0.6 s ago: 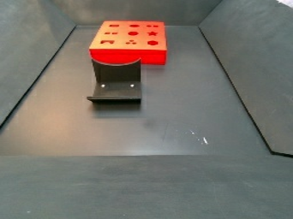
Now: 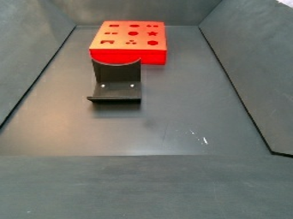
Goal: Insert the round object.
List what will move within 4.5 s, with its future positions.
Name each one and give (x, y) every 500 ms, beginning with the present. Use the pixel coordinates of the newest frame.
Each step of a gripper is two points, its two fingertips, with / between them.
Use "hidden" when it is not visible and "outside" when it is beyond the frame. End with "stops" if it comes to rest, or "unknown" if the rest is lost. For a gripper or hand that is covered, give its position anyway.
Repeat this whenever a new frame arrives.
green cylinder peg: hidden hidden (125, 8) (127, 10) (129, 11) (132, 13) (130, 16) (133, 18) (136, 23) (135, 28)
robot gripper: outside outside (118, 2)/(132, 3) (120, 3)/(134, 5) (122, 5)/(136, 6) (125, 7)/(138, 8) (123, 11)/(136, 12) (125, 14)/(139, 14) (128, 20)/(142, 20) (127, 25)/(141, 27)

